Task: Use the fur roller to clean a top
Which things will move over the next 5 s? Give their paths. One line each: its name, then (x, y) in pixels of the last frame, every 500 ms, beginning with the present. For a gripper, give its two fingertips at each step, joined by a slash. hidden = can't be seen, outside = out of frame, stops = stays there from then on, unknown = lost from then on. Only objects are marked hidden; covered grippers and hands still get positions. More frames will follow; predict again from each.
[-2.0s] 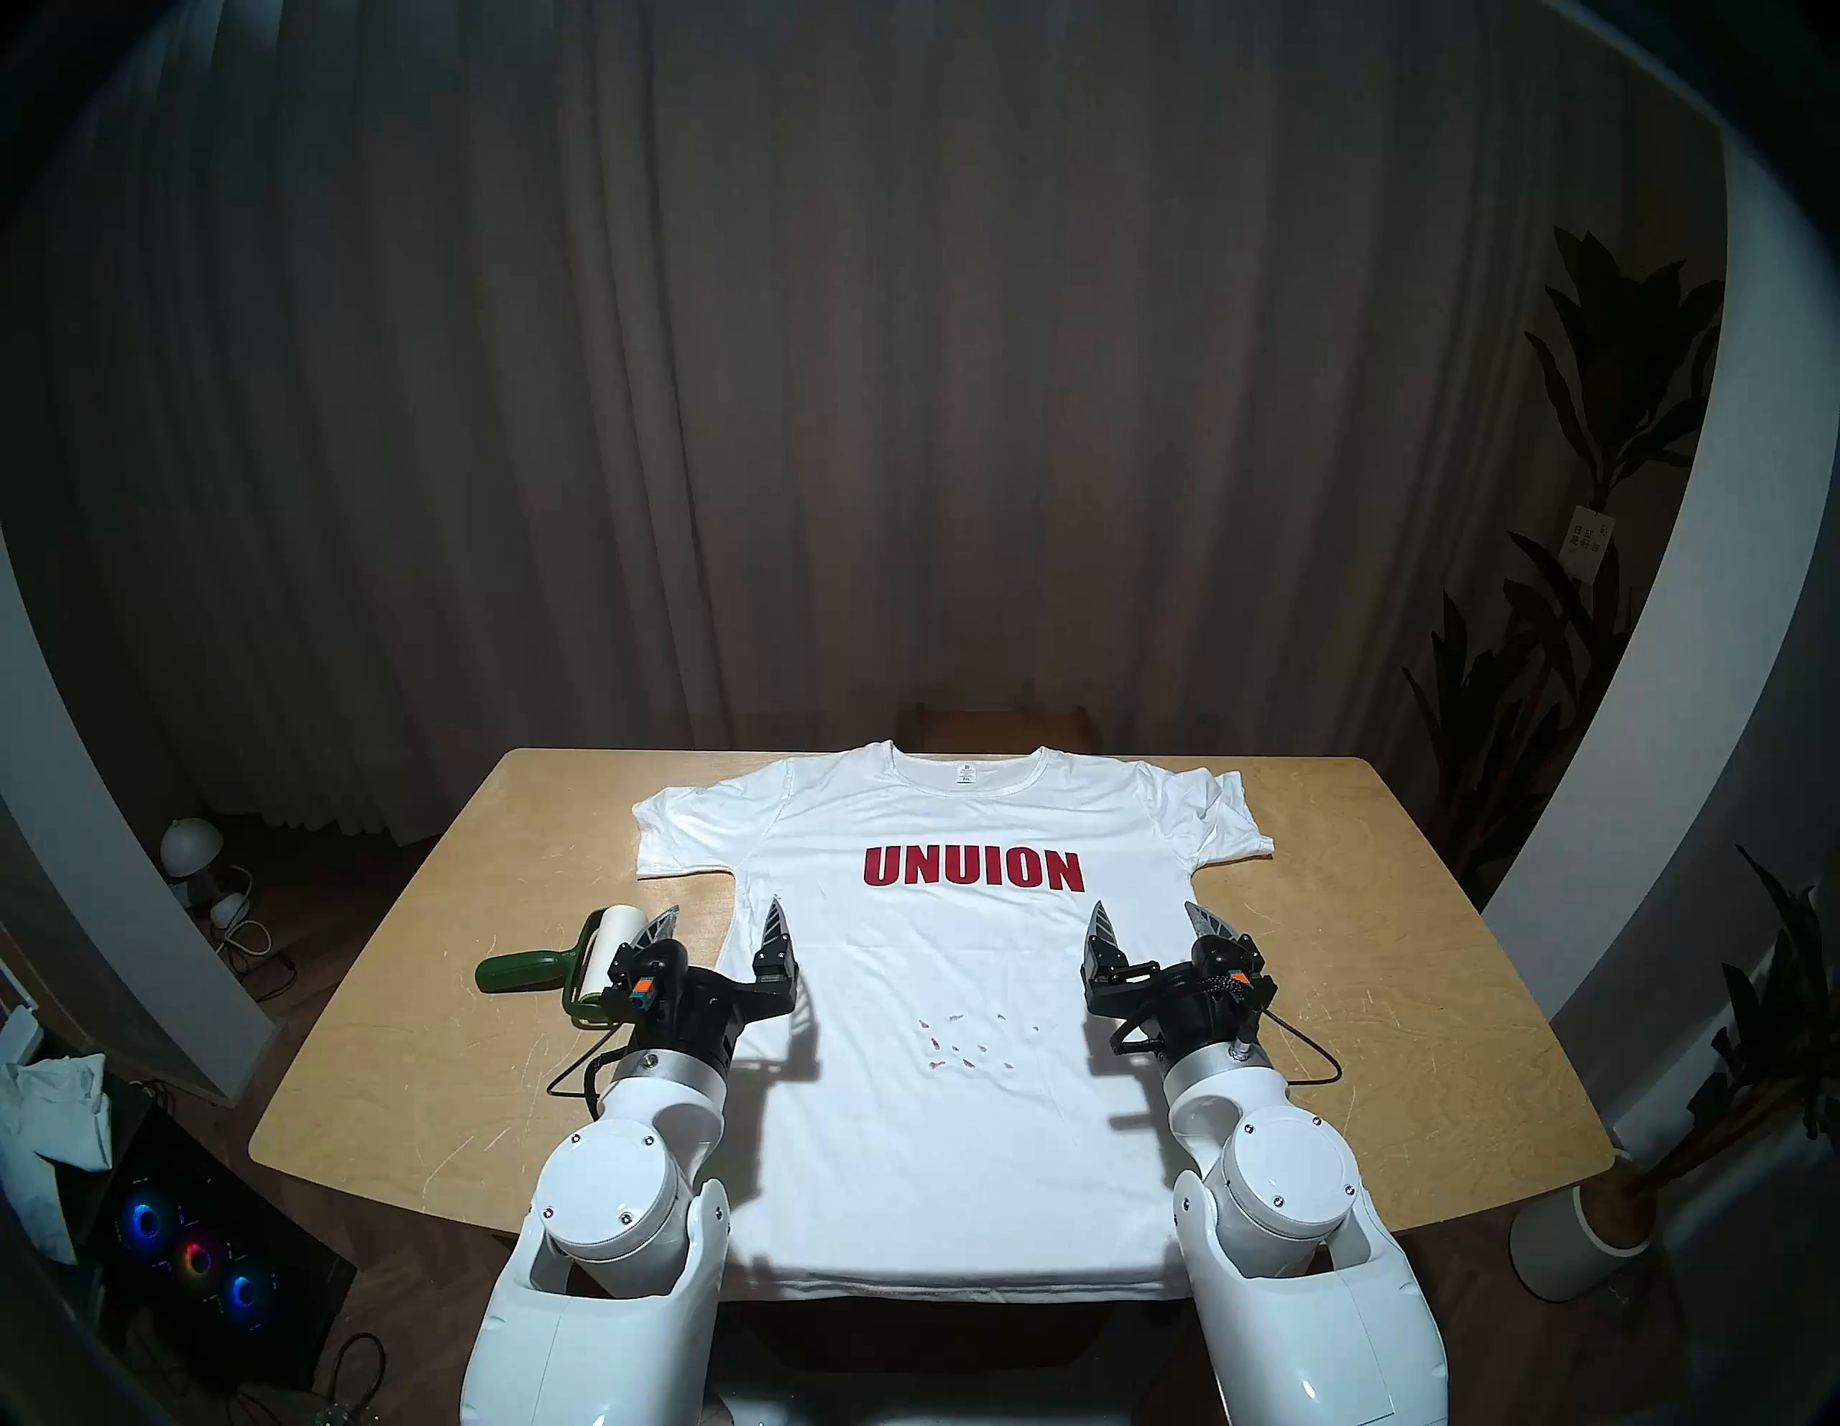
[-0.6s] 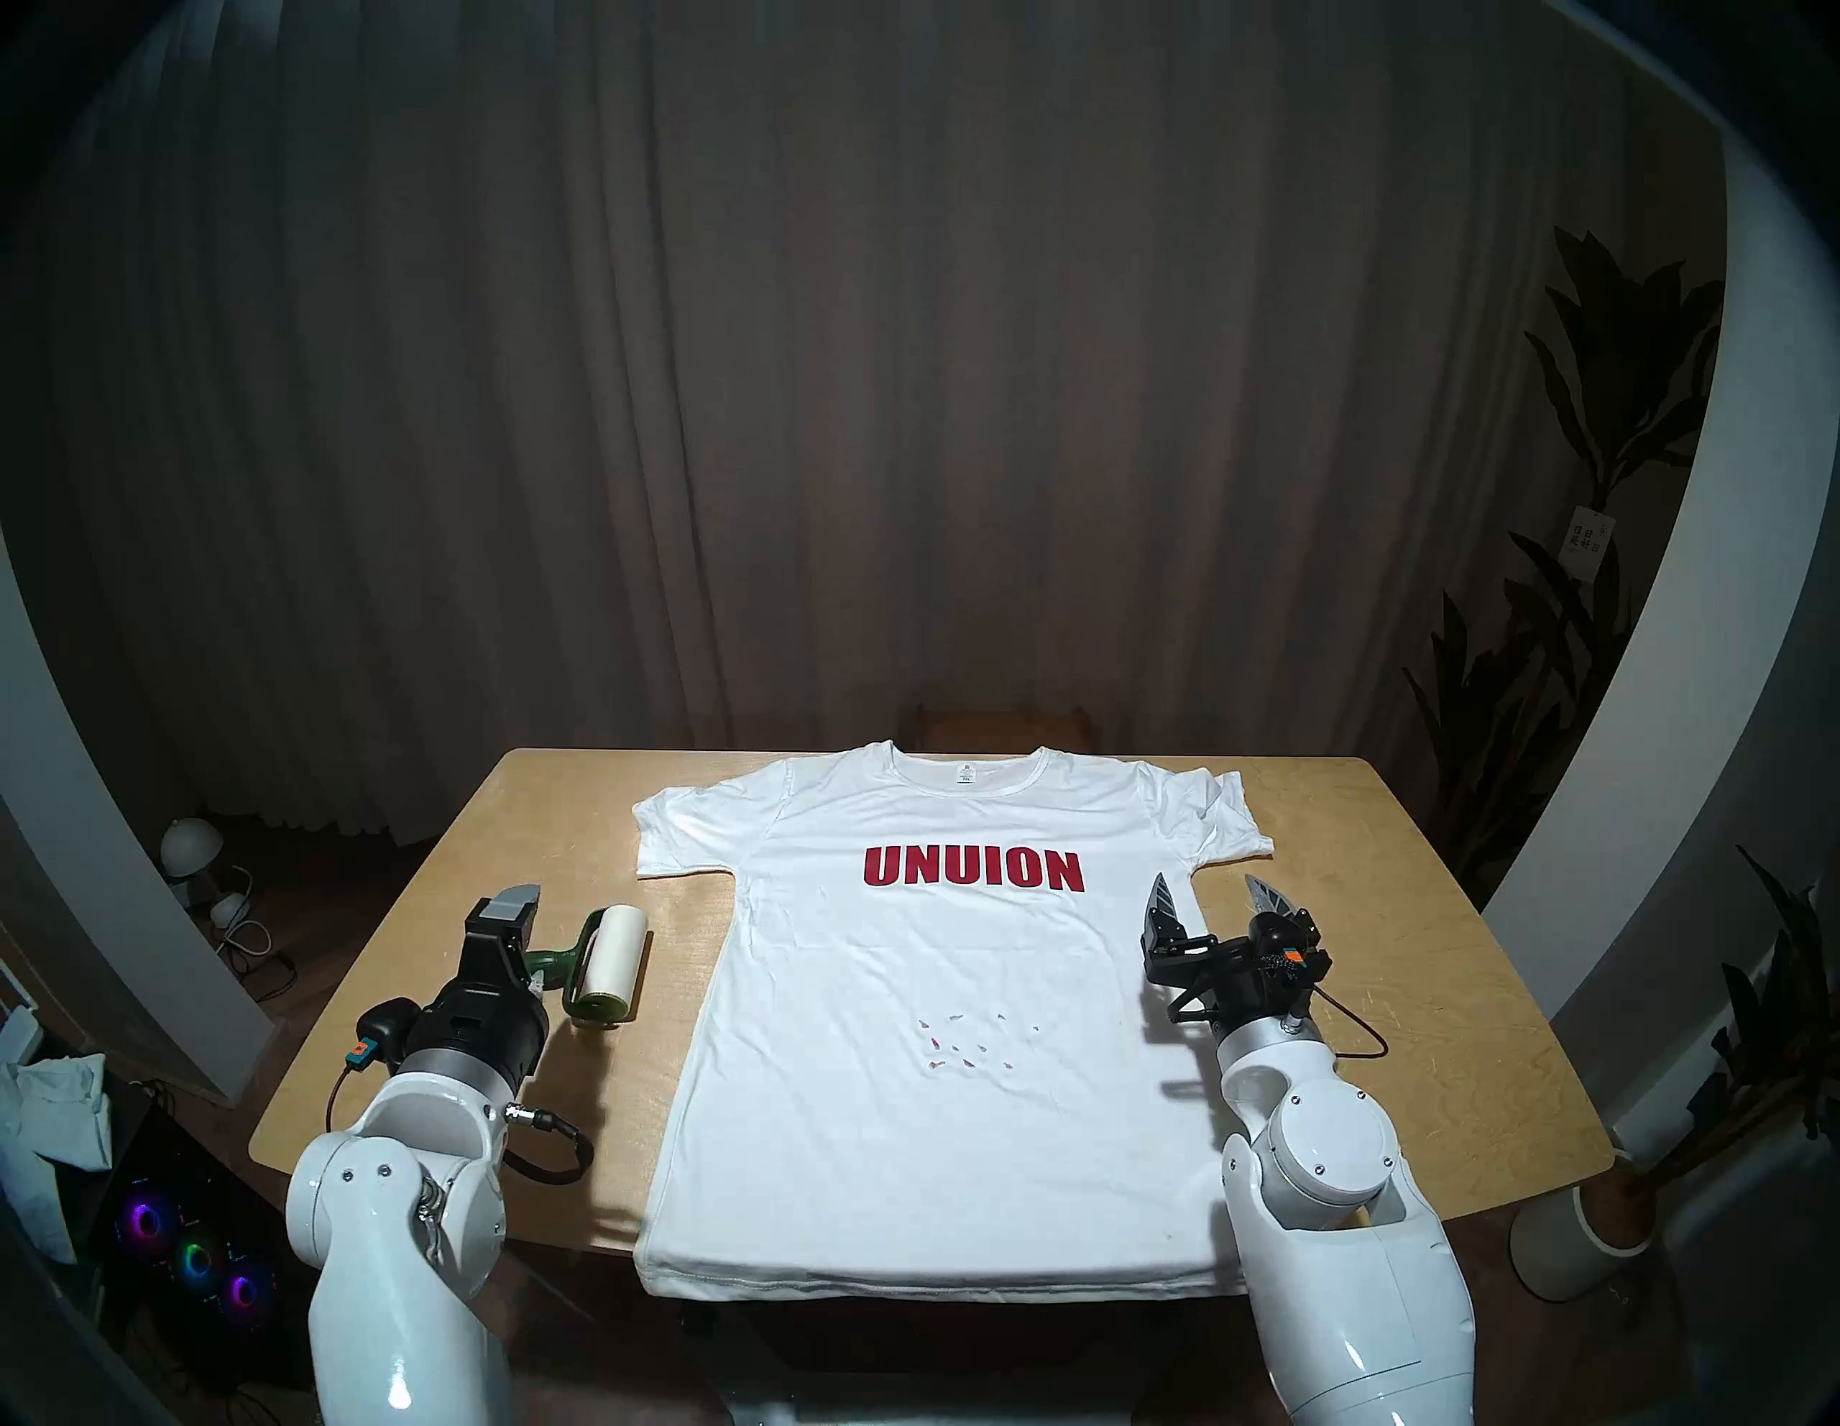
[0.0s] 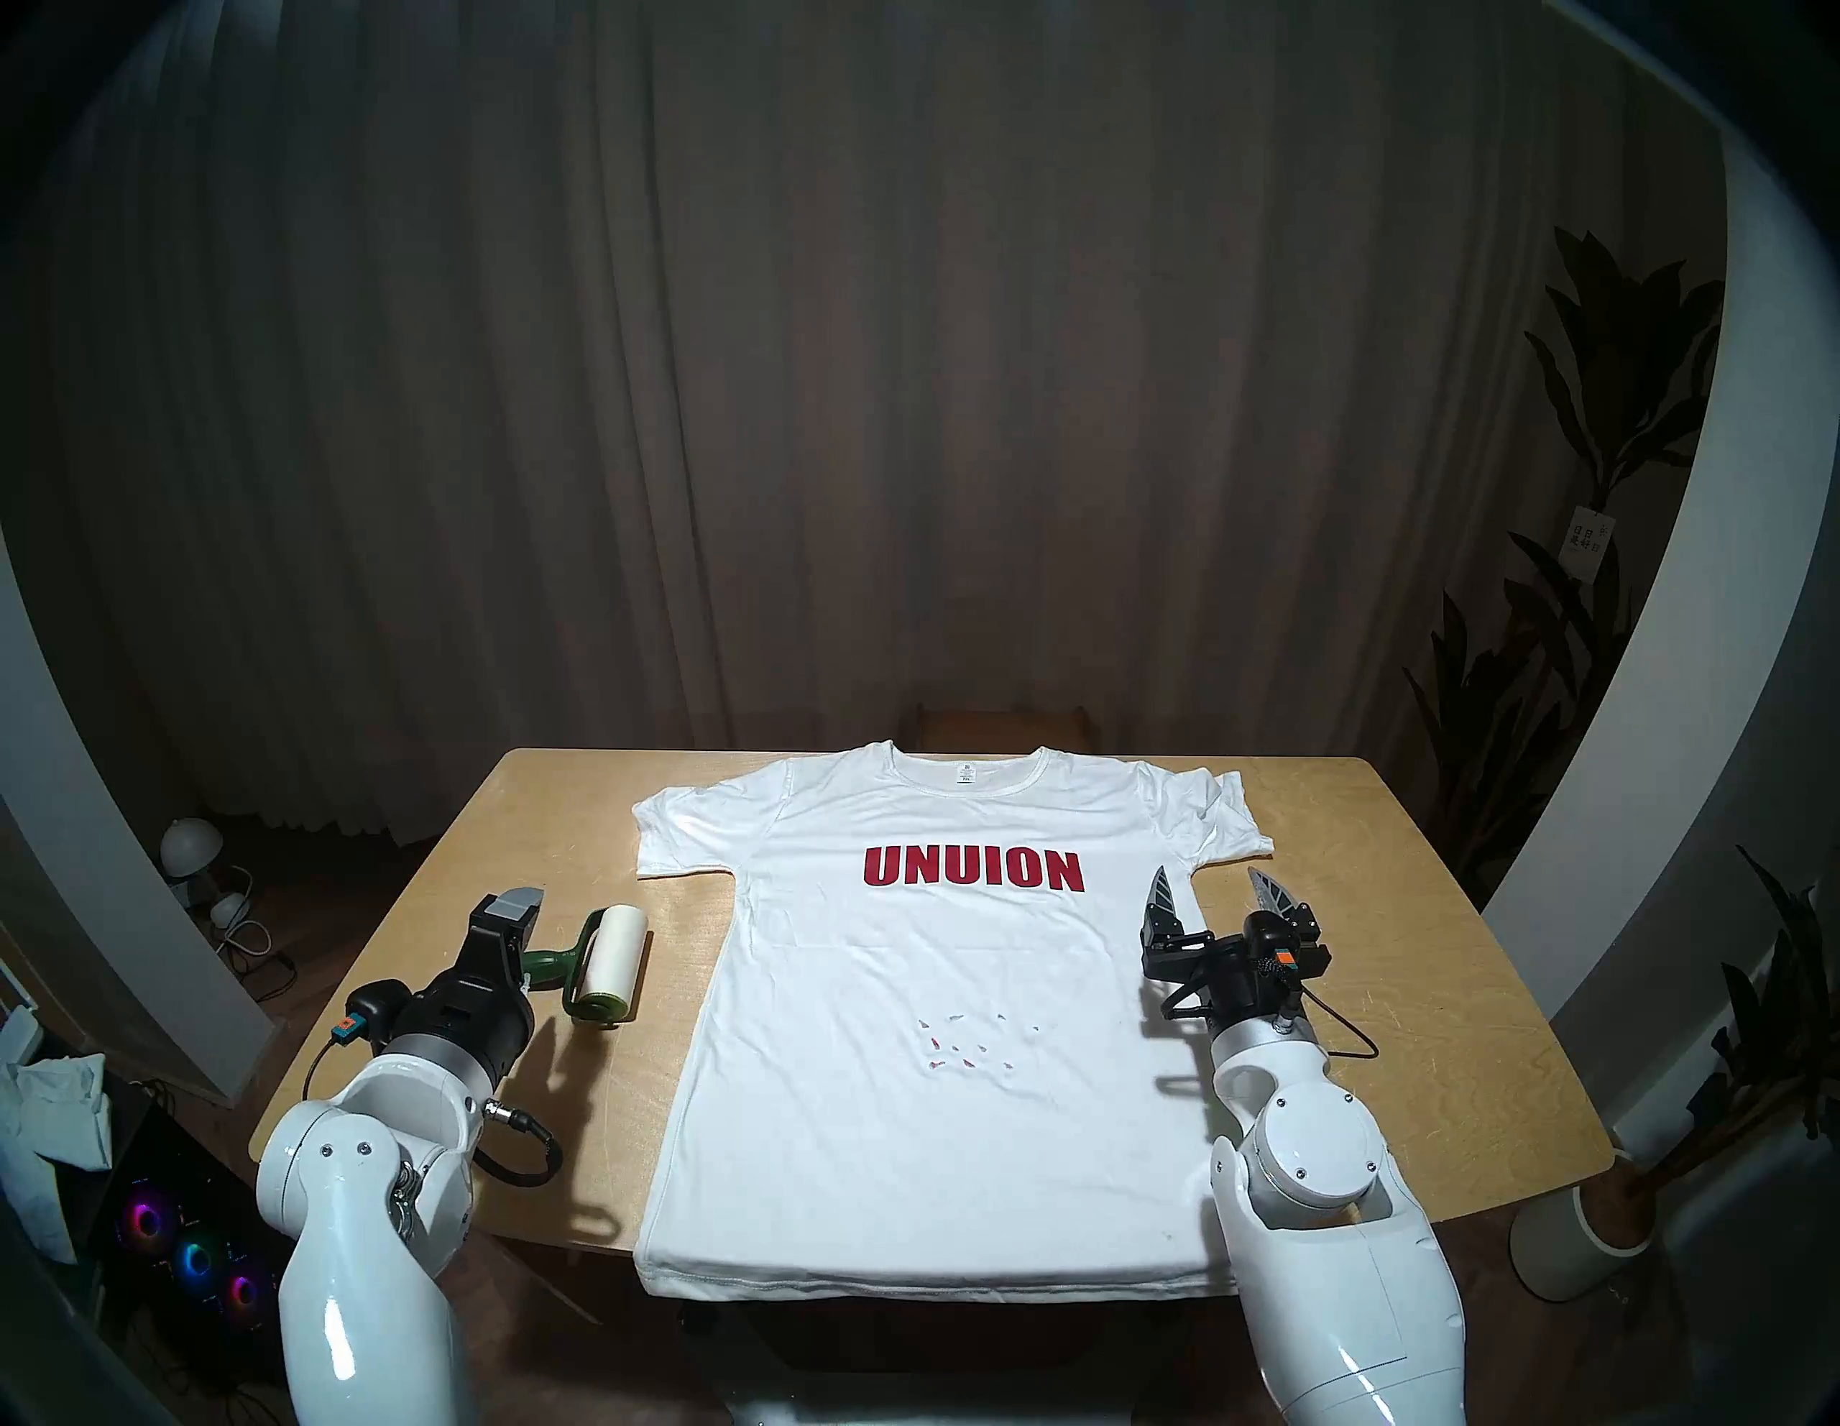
robot's left gripper: (529, 973)/(541, 896) (519, 999)/(511, 923) (497, 988)/(490, 911) (505, 995)/(455, 924) (533, 1000)/(506, 920) (527, 1013)/(507, 933) (535, 1009)/(519, 932) (541, 986)/(528, 913) (540, 970)/(527, 902) (543, 954)/(532, 891) (544, 953)/(534, 894)

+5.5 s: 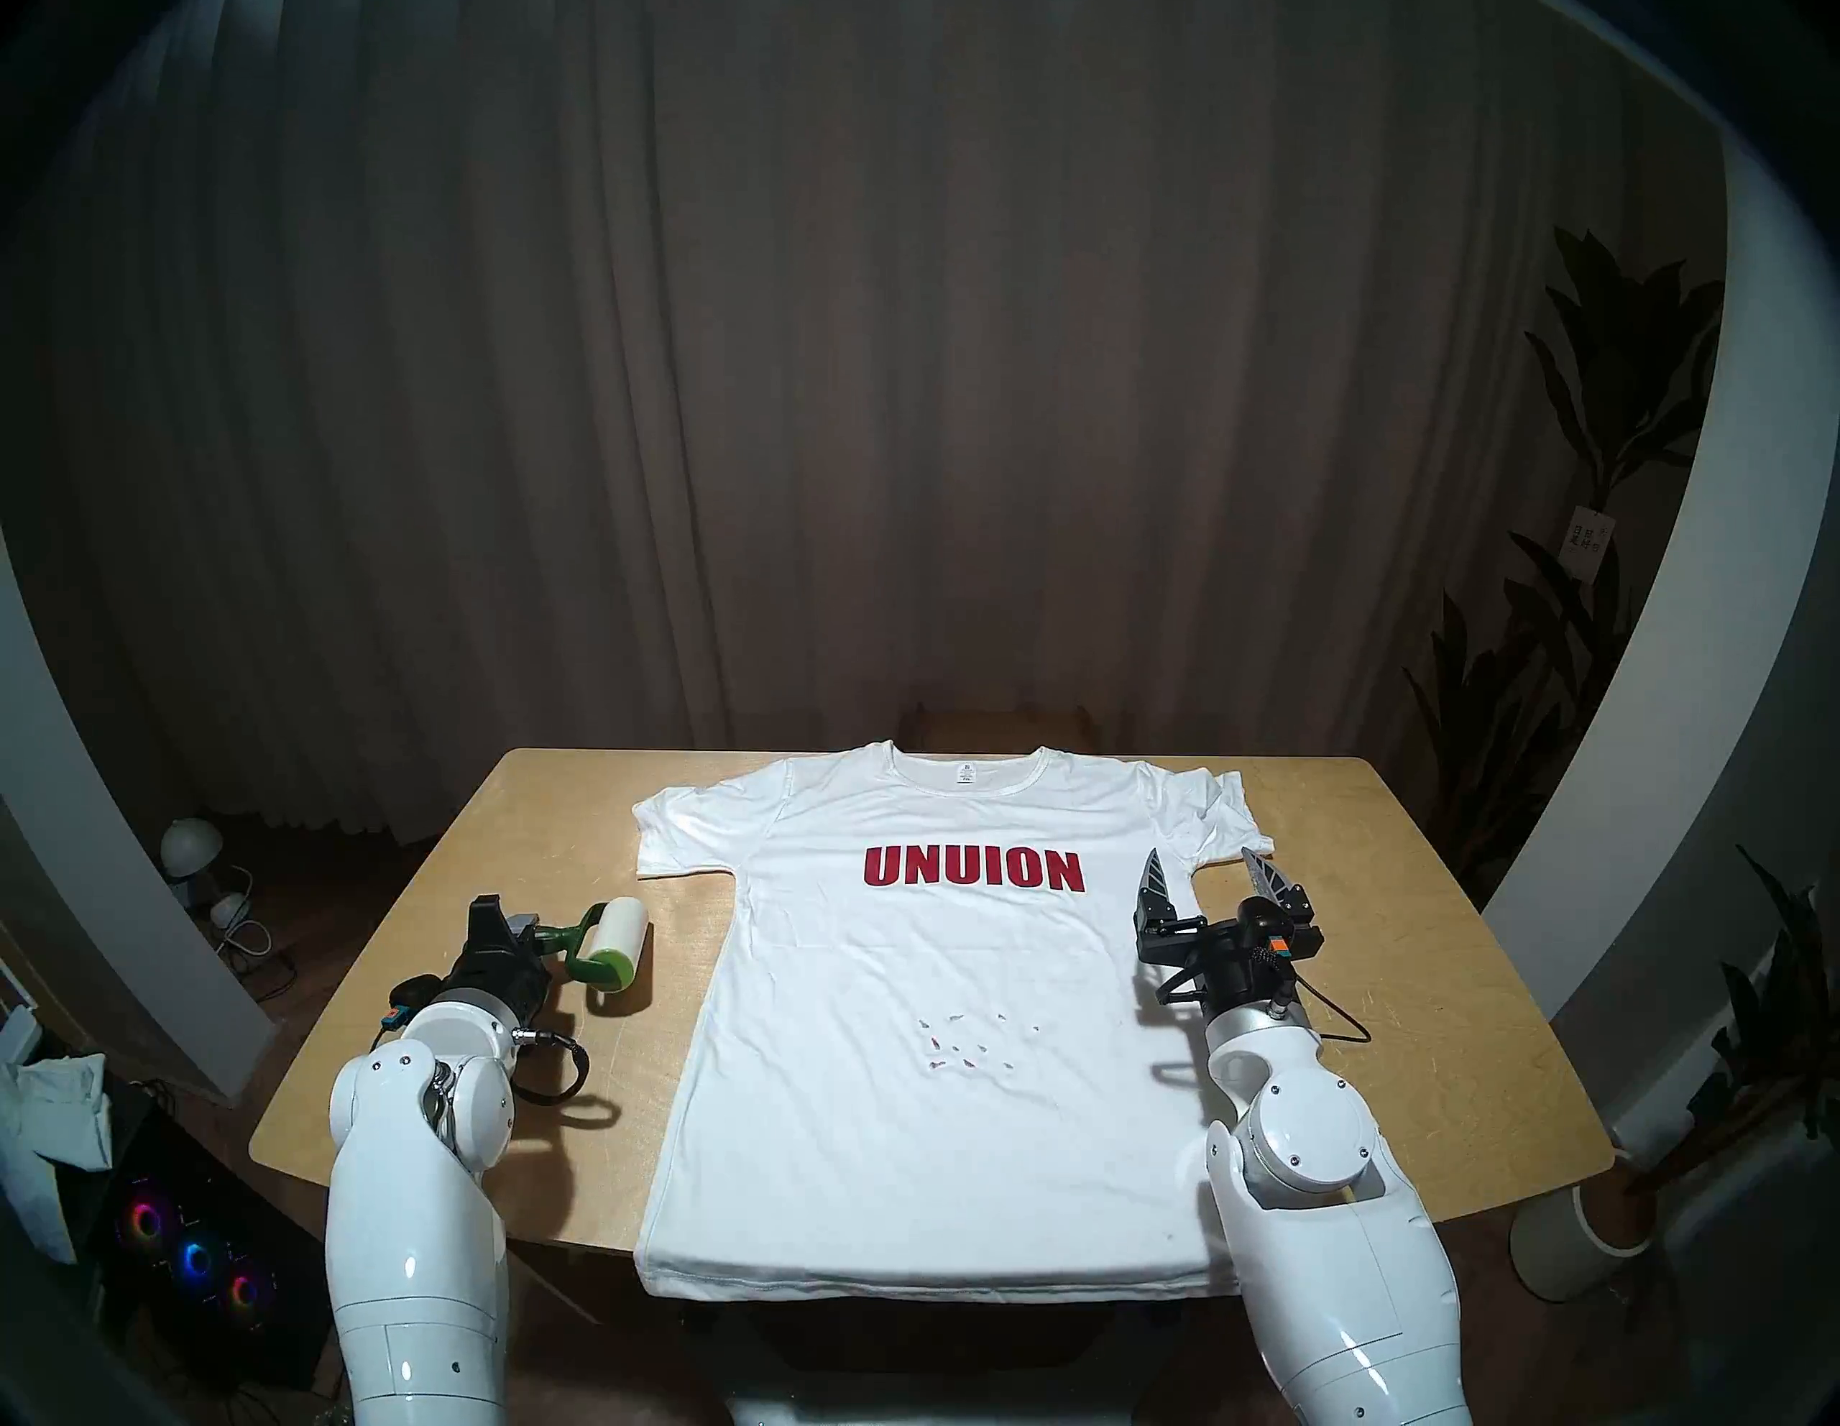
green-handled lint roller: (581, 943) (591, 928) (608, 885) (666, 876) (740, 896) (809, 916) (868, 941) (926, 965) (968, 976) (1001, 985) (1019, 990)
robot's left gripper: (542, 932)/(538, 914) (558, 927)/(555, 916) (550, 846)/(547, 836) (619, 847)/(616, 836) (687, 862)/(685, 851) (759, 877)/(758, 867) (823, 899)/(824, 889) (882, 906)/(884, 896) (922, 943)/(926, 933) (959, 937)/(963, 929) (978, 949)/(983, 941)
robot's right gripper: (1237, 850)/(1154, 851) (1242, 848)/(1158, 850) (1239, 852)/(1157, 856) (1289, 876)/(1207, 881) (1319, 904)/(1239, 913) (1301, 916)/(1222, 930) (1305, 951)/(1226, 973) (1300, 948)/(1224, 978) (1296, 941)/(1221, 970) (1272, 951)/(1199, 986) (1270, 954)/(1198, 989)

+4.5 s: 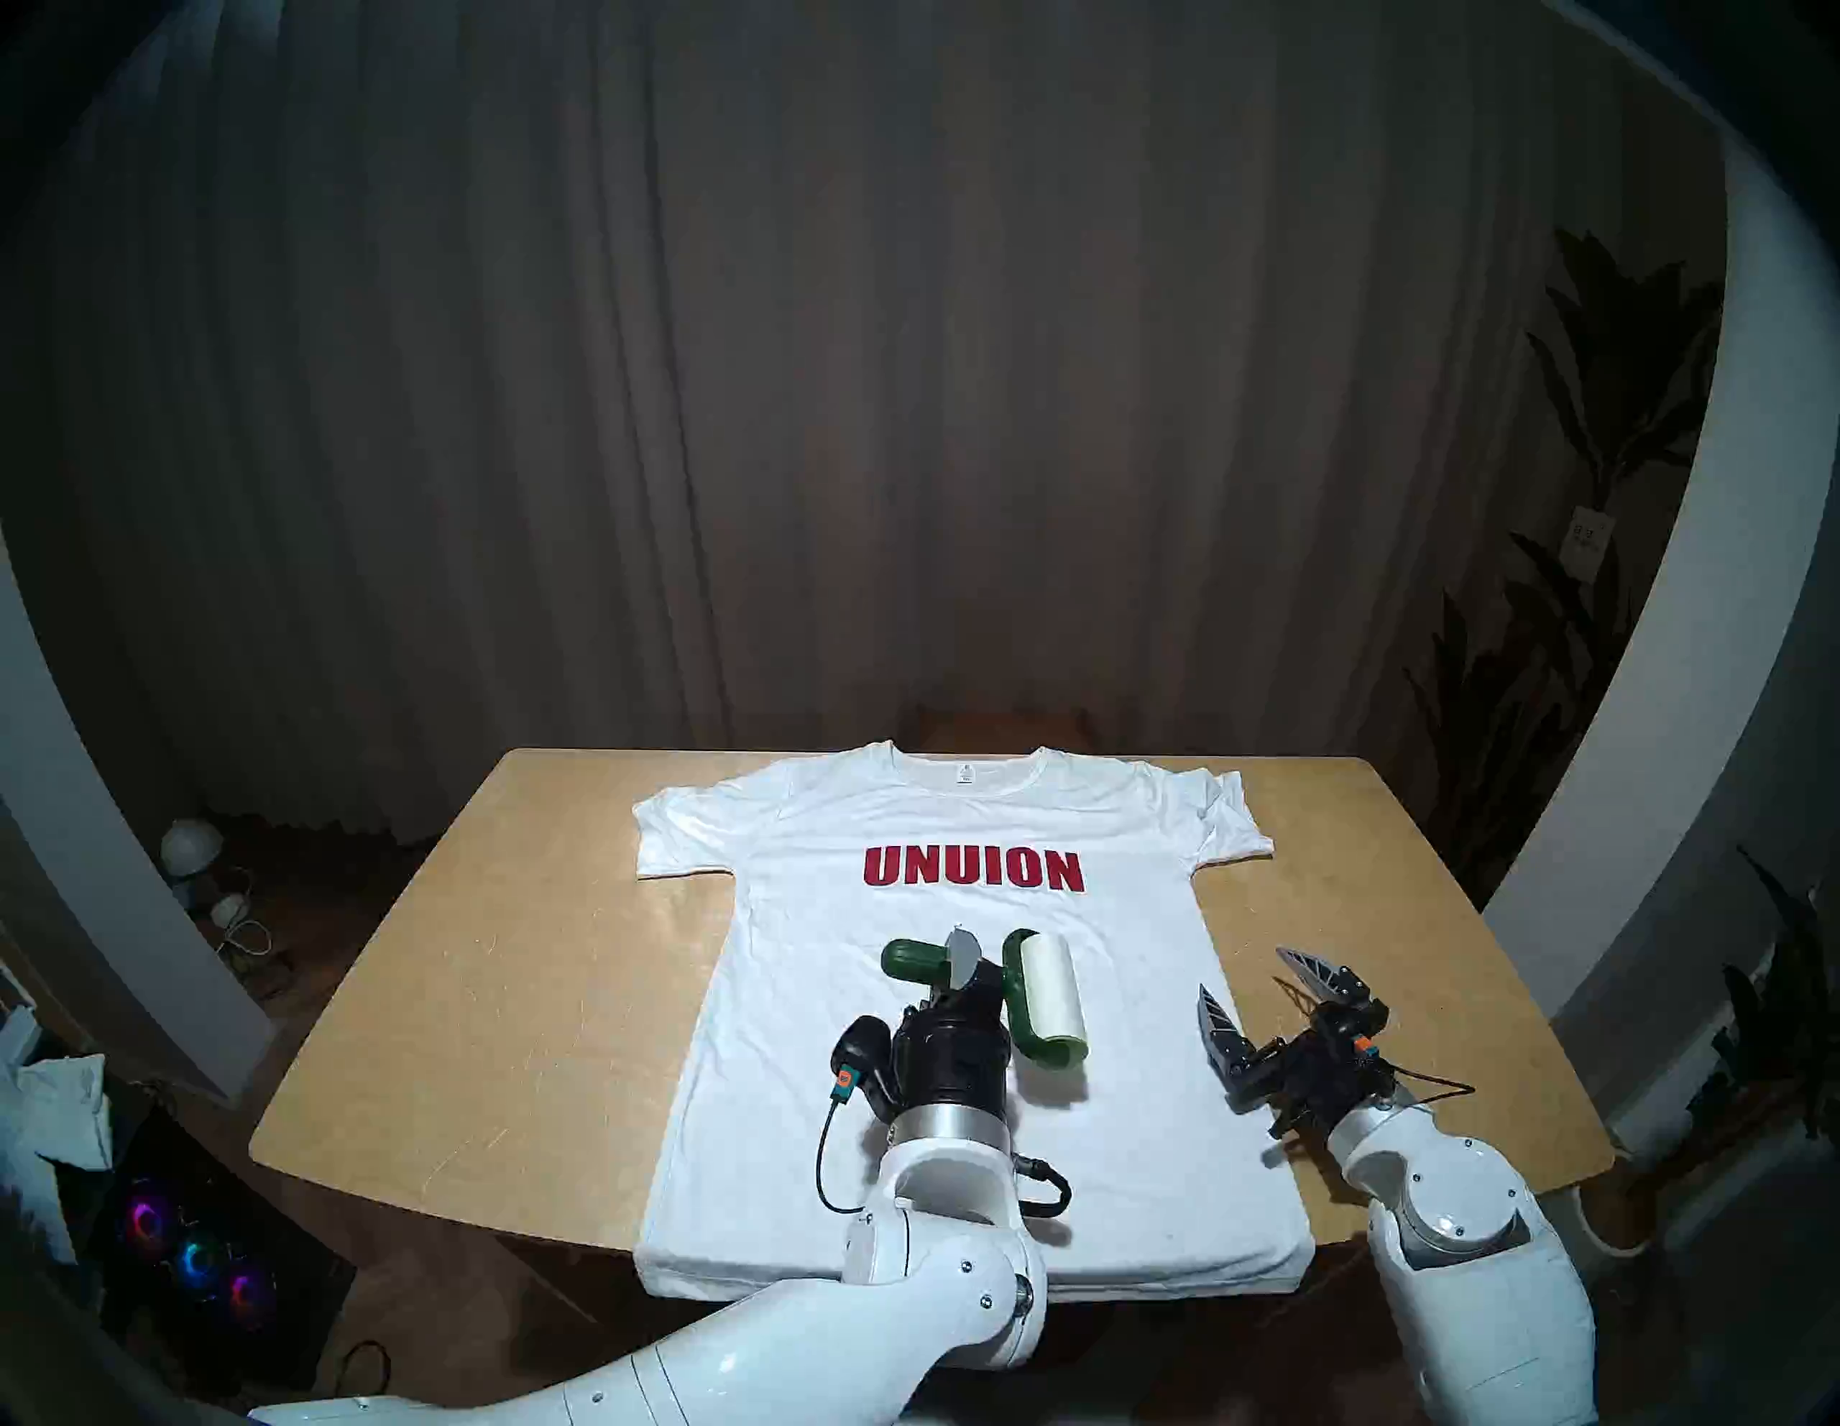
green-handled lint roller: (1003, 986) (1021, 990) (1031, 996) (1038, 1002) (1044, 1006) (1033, 1006) (1009, 1006) (988, 1008) (968, 1007) (942, 1003) (922, 998)
robot's left gripper: (960, 939)/(965, 931) (979, 948)/(984, 940) (1008, 943)/(1016, 937) (1004, 949)/(1014, 943) (1002, 951)/(1013, 946) (996, 948)/(1006, 943) (966, 958)/(975, 952) (942, 965)/(952, 958) (921, 968)/(931, 960) (891, 963)/(901, 955) (872, 957)/(881, 948)

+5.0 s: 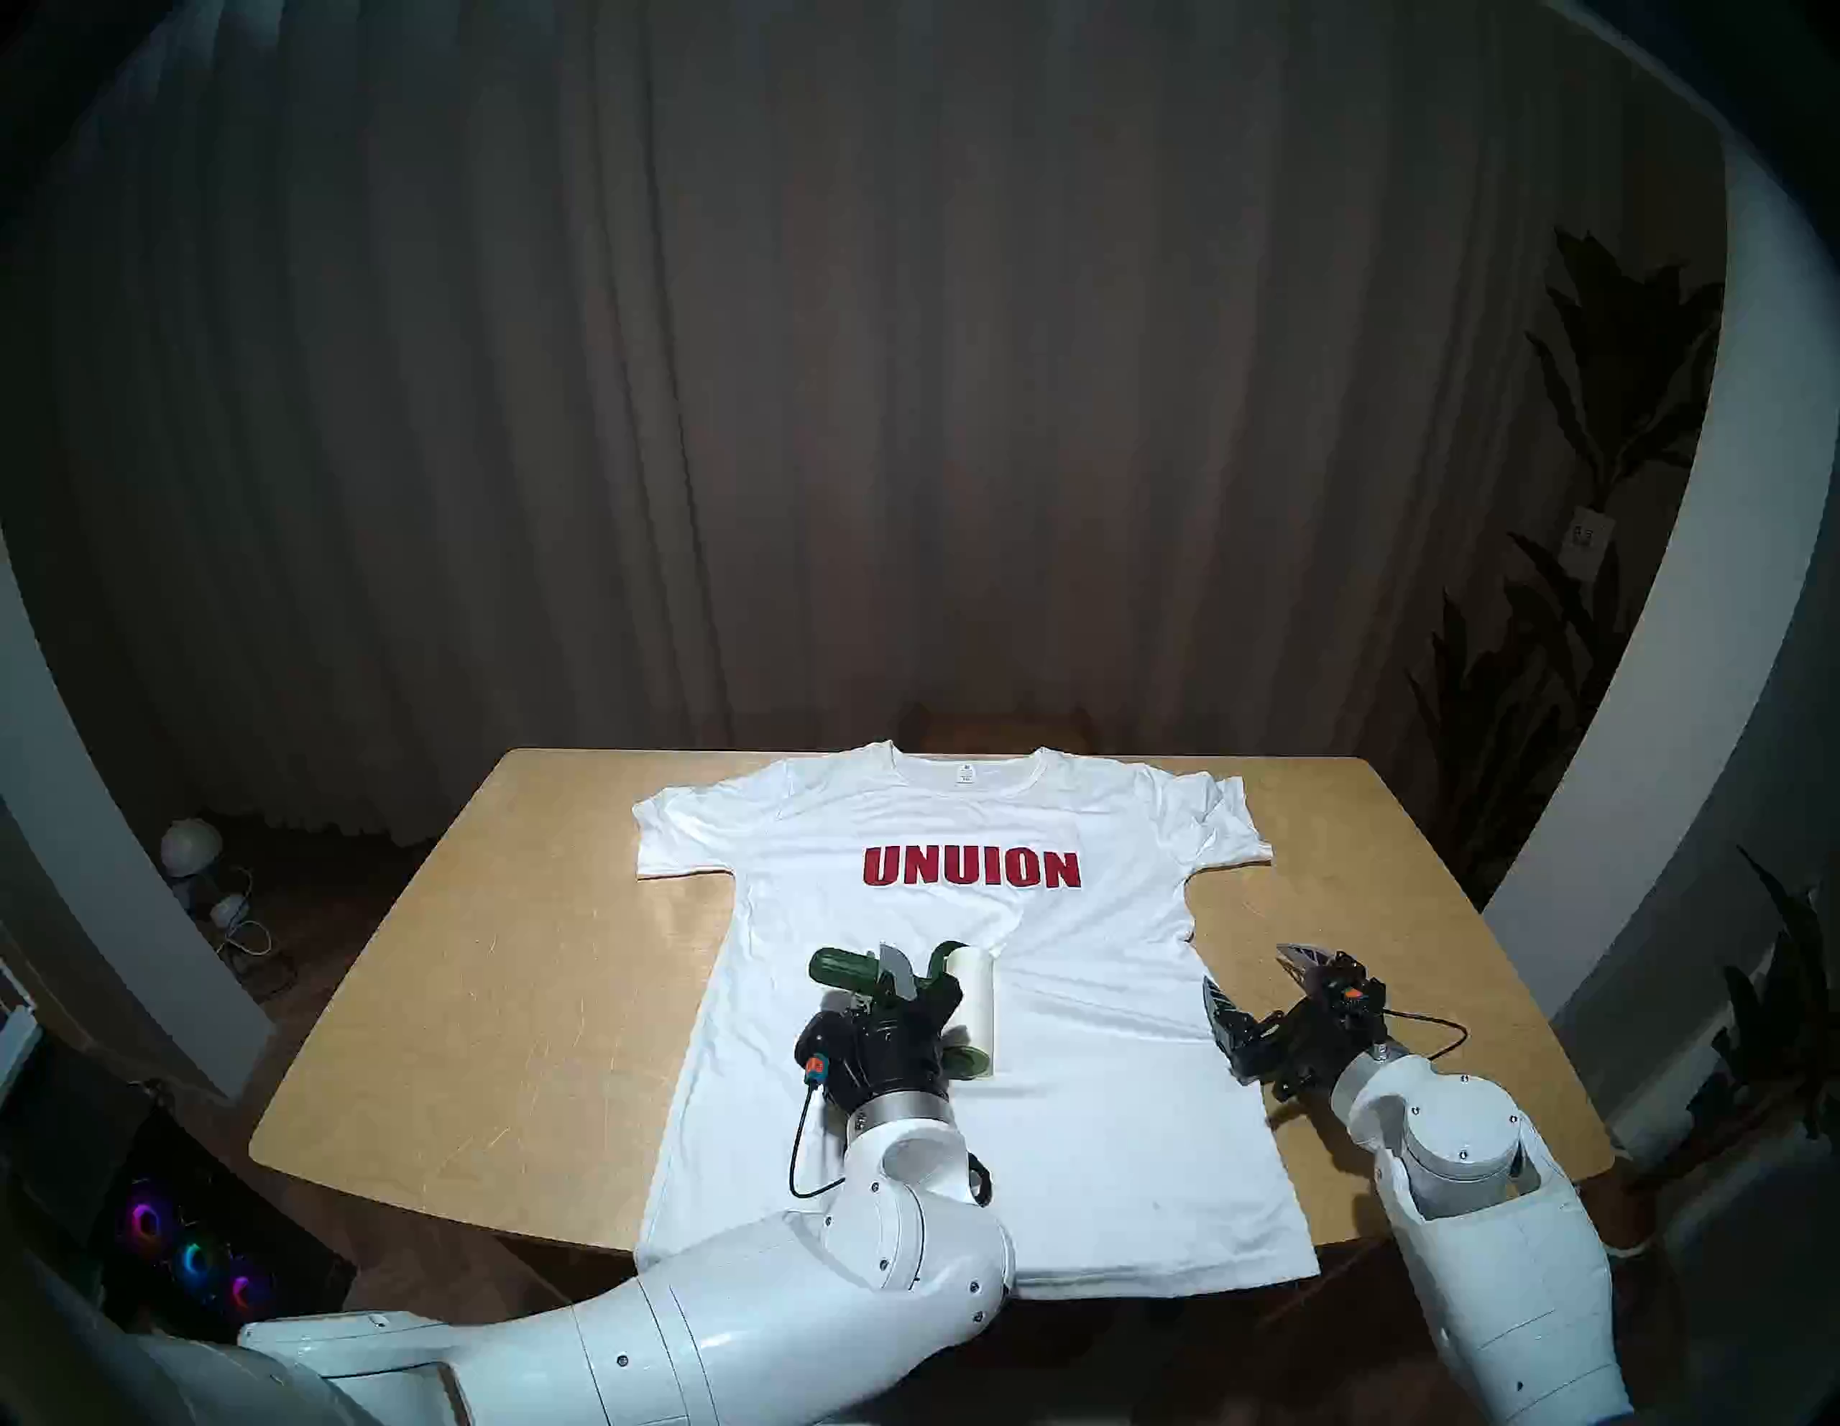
green-handled lint roller: (923, 998) (903, 998) (887, 993) (872, 988) (857, 983) (838, 981) (820, 981) (804, 983) (775, 981) (755, 983) (737, 987)
robot's left gripper: (874, 957)/(883, 949) (855, 962)/(863, 953) (864, 966)/(874, 959) (840, 944)/(850, 937) (814, 935)/(824, 927) (795, 935)/(804, 927) (781, 936)/(790, 929) (764, 936)/(774, 930) (732, 933)/(742, 926) (712, 930)/(719, 923) (696, 952)/(703, 944)

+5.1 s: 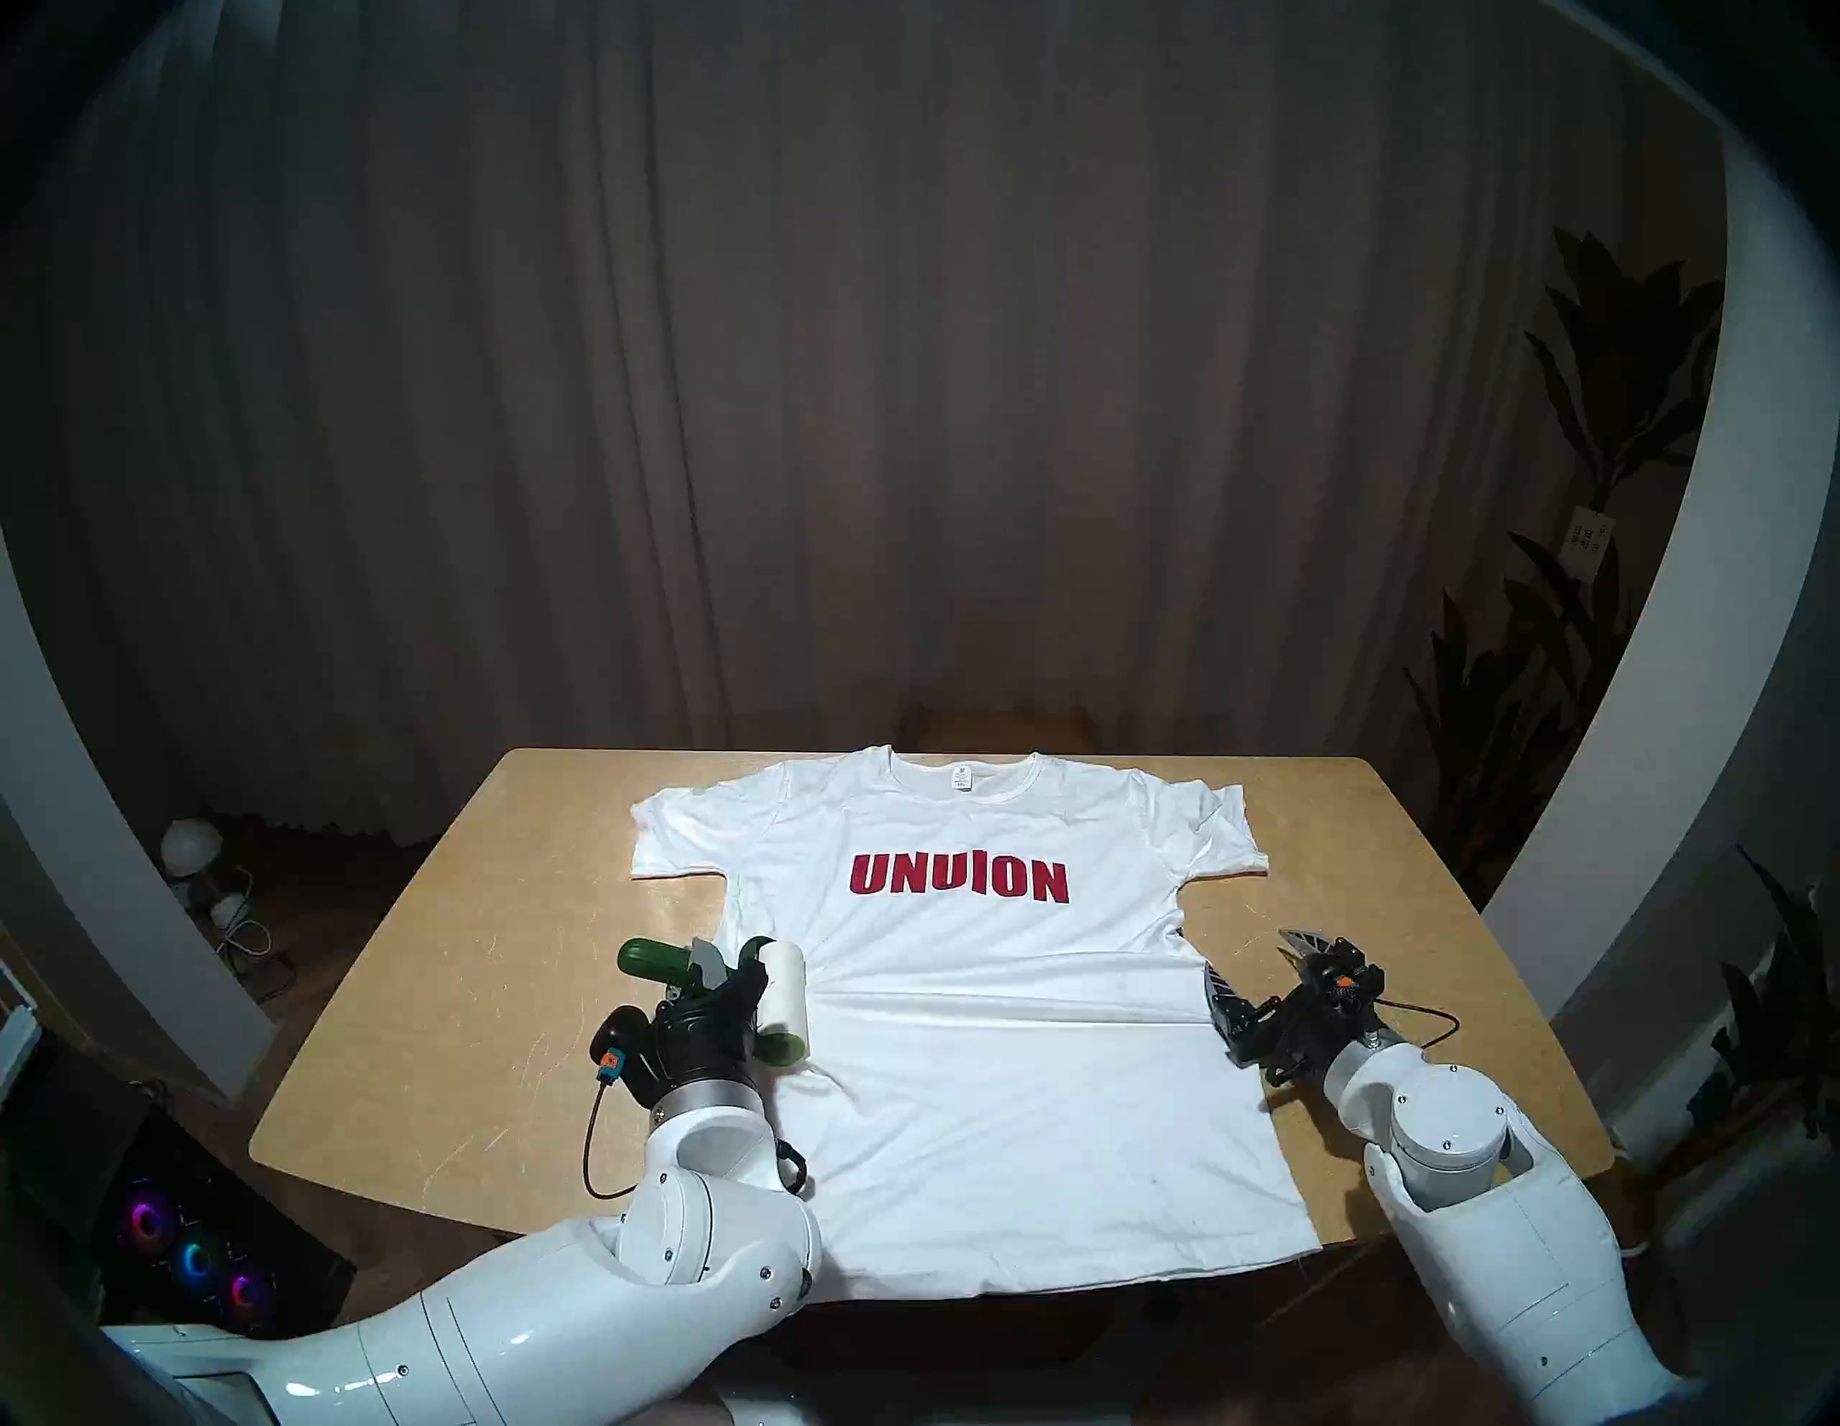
green-handled lint roller: (733, 989) (695, 980) (638, 967) (575, 951) (534, 940) (520, 932) (519, 931) (528, 921) (542, 920) (549, 931) (557, 934)
robot's left gripper: (692, 950)/(699, 942) (655, 937)/(661, 929) (609, 919)/(615, 911) (538, 911)/(544, 903) (492, 899)/(497, 891) (480, 901)/(484, 892) (476, 902)/(479, 892) (486, 892)/(488, 882) (504, 891)/(506, 881) (512, 904)/(513, 894) (527, 905)/(527, 896)
robot's right gripper: (1275, 937)/(1206, 967) (1276, 937)/(1207, 966) (1277, 937)/(1206, 965) (1276, 937)/(1207, 963) (1270, 939)/(1202, 961) (1260, 945)/(1192, 961) (1241, 936)/(1171, 950) (1256, 907)/(1185, 918) (1261, 887)/(1189, 895) (1245, 889)/(1172, 895) (1228, 893)/(1156, 900)

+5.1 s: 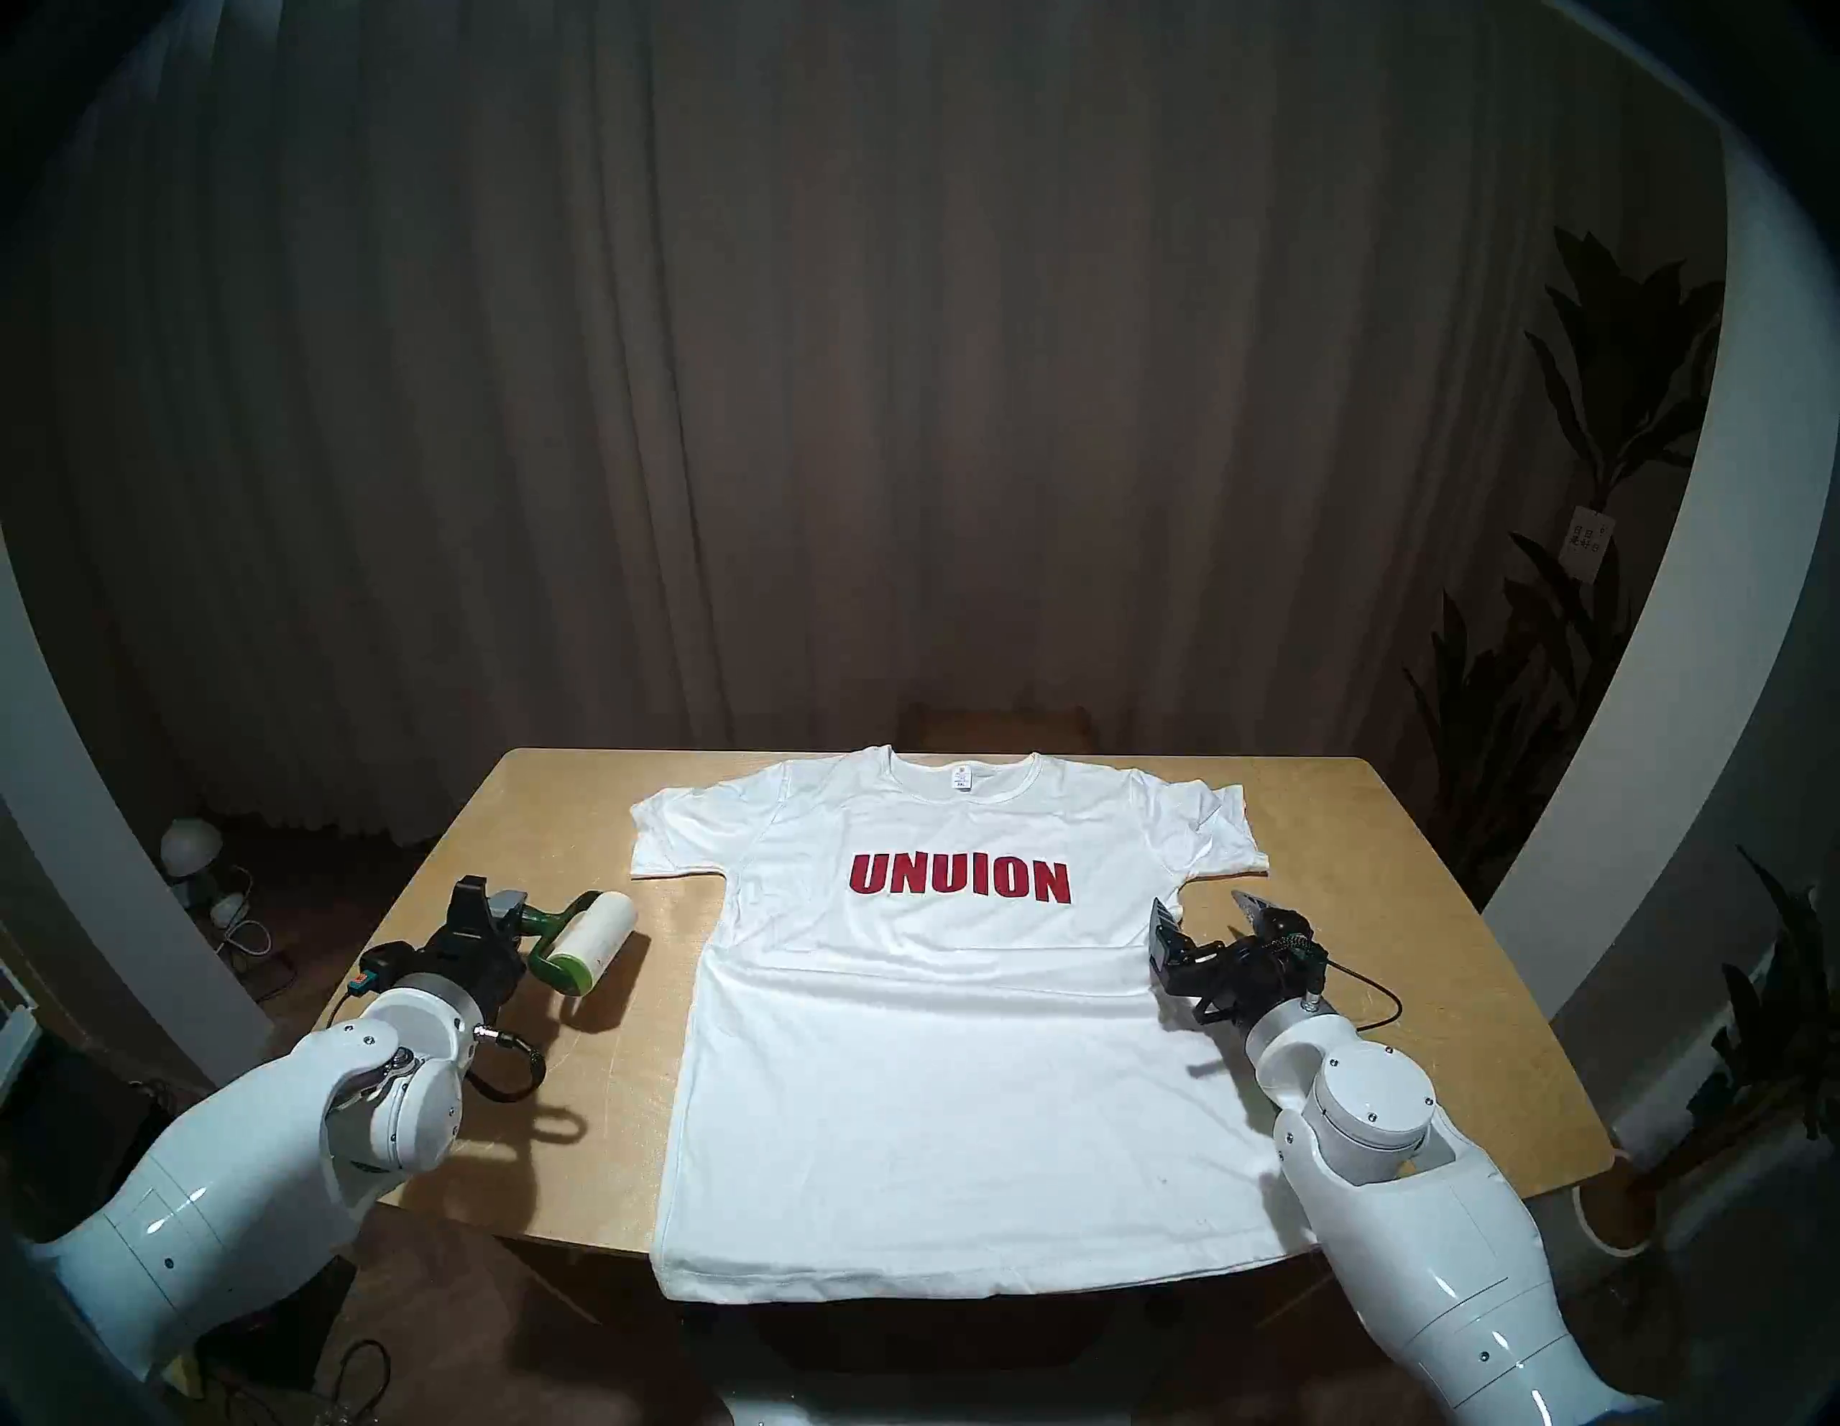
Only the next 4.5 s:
green-handled lint roller: (558, 934) (535, 923) (512, 911) (517, 926) (528, 929) (541, 933) (553, 942) (556, 949) (555, 963) (555, 966)
robot's left gripper: (527, 904)/(527, 895) (511, 901)/(509, 893) (489, 883)/(483, 876) (502, 893)/(497, 886) (507, 894)/(502, 886) (512, 909)/(509, 901) (527, 916)/(526, 907) (533, 928)/(532, 919) (537, 934)/(536, 913) (513, 955)/(512, 882)
robot's right gripper: (1227, 893)/(1154, 900) (1218, 869)/(1145, 878) (1211, 843)/(1137, 852) (1210, 853)/(1136, 861) (1214, 849)/(1140, 855) (1218, 848)/(1145, 852) (1229, 860)/(1156, 861) (1242, 874)/(1169, 873) stops

